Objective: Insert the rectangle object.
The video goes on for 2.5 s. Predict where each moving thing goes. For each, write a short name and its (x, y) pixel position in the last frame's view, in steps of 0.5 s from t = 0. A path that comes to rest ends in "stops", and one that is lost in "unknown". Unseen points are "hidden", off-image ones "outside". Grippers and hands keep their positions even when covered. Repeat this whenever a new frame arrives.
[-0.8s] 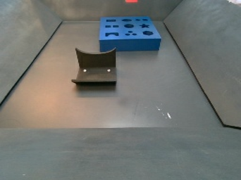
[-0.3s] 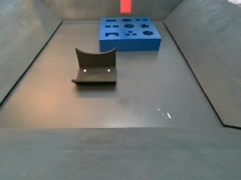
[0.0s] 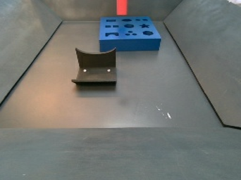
red rectangular peg: (122, 7) (119, 7) (116, 8) (111, 10) (110, 10) (111, 12)

